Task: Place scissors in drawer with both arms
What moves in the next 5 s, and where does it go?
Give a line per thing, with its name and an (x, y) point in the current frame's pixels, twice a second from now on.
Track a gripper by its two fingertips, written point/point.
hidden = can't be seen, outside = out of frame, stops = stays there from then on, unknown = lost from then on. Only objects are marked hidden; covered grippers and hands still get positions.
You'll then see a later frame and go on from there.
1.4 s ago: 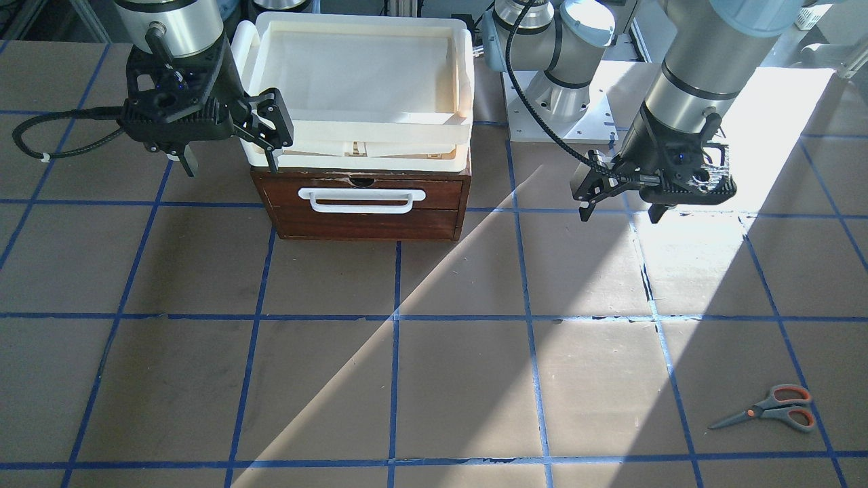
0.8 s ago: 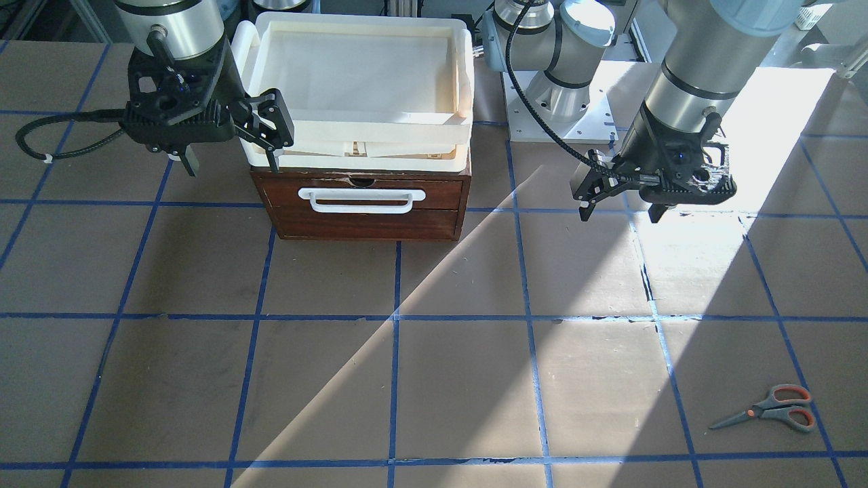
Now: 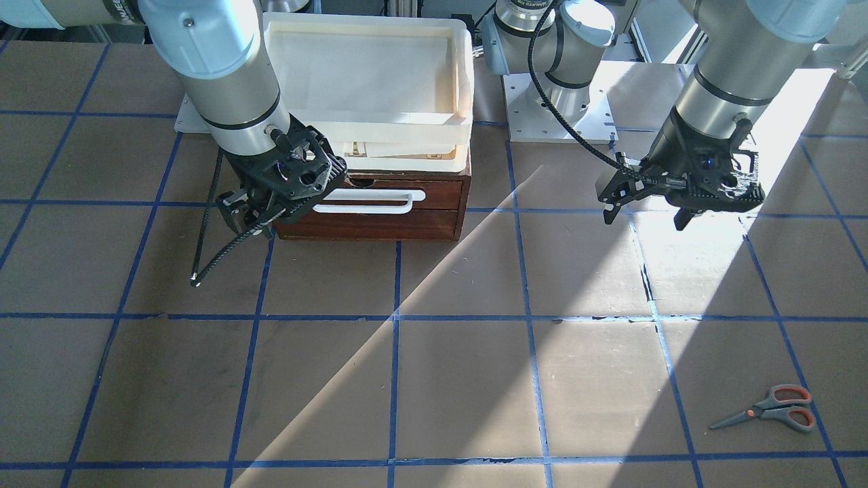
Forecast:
wooden drawer with white handle: (362, 165) (362, 165) (362, 165) (362, 165) (362, 165) (362, 165) (362, 166) (362, 168) (362, 172) (362, 179) (362, 188)
robot's left gripper: (687, 231)/(622, 223) (719, 252)/(655, 234) (763, 276)/(703, 250) (791, 311)/(736, 278) (800, 349)/(751, 308) (807, 383)/(762, 338) (797, 402)/(758, 356) (789, 416)/(753, 369) (780, 421)/(747, 375) (777, 423)/(749, 384) (773, 425)/(747, 389)
robot's right gripper: (328, 193)/(293, 241) (341, 210)/(333, 263) (356, 208)/(356, 261) (358, 199)/(360, 251) (359, 197)/(361, 247) (360, 199)/(362, 249) (362, 203)/(365, 252) (365, 210)/(368, 259) (366, 217)/(369, 266) (367, 228)/(371, 278) (364, 245)/(368, 295)

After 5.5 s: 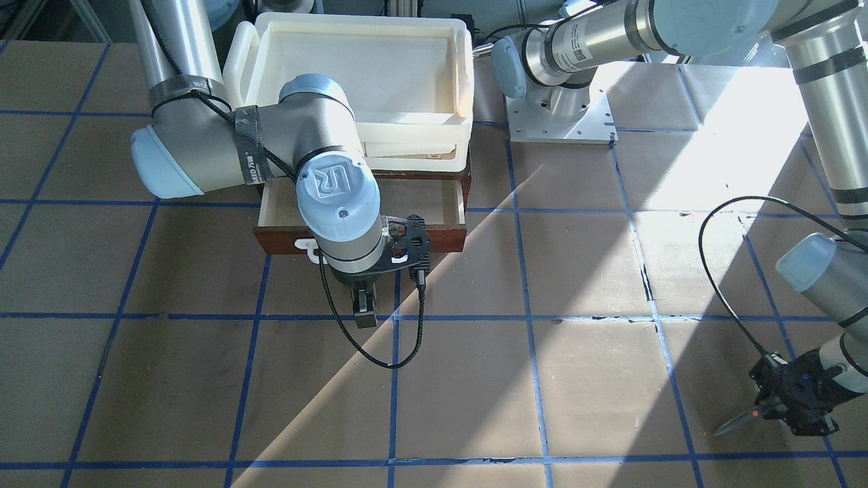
scissors with orange and grey handles: (772, 409) (774, 410) (766, 408) (734, 399) (699, 385) (665, 372) (621, 354) (574, 331) (520, 297) (459, 260) (420, 237)
wooden drawer with white handle: (362, 197) (360, 209) (358, 220) (358, 226) (358, 231) (358, 236) stops
robot's left gripper: (766, 418)/(755, 403) (771, 417)/(765, 410) (769, 416)/(763, 408) (733, 403)/(727, 395) (688, 386)/(682, 378) (666, 378)/(661, 369) (631, 363)/(627, 355) (580, 340)/(577, 332) (512, 310)/(511, 302) (436, 269)/(436, 261) (411, 247)/(412, 239)
robot's right gripper: (365, 258)/(368, 309) (357, 271)/(359, 324) (356, 285)/(358, 339) (357, 291)/(359, 345) (357, 298)/(359, 353) (355, 304)/(356, 360) (356, 307)/(356, 363) (326, 277)/(316, 337) (273, 236)/(228, 291) (245, 225)/(171, 249) (245, 214)/(171, 223)

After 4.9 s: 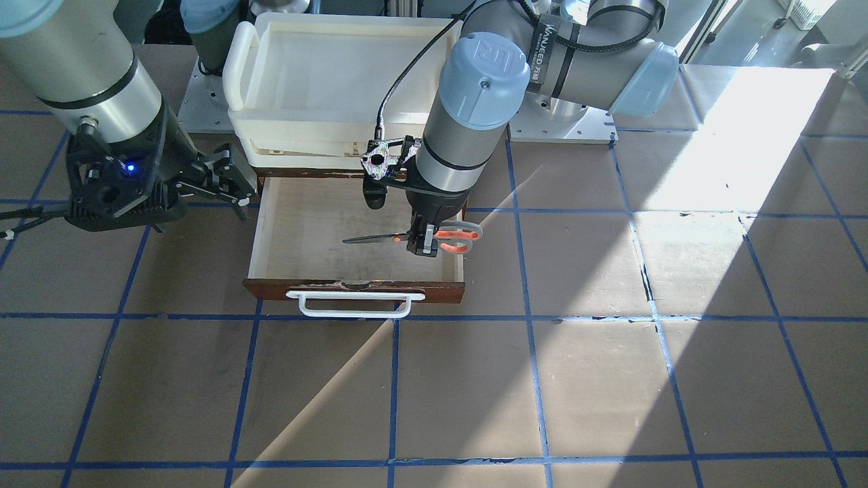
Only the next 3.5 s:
scissors with orange and grey handles: (422, 237) (412, 238) (407, 239) stops
robot's left gripper: (413, 248)/(413, 241) (402, 247)/(403, 239) (400, 246)/(401, 239) (401, 250)/(400, 230) (406, 245)/(392, 197) (431, 233)/(390, 192) (509, 244)/(447, 221) (607, 252)/(541, 245)

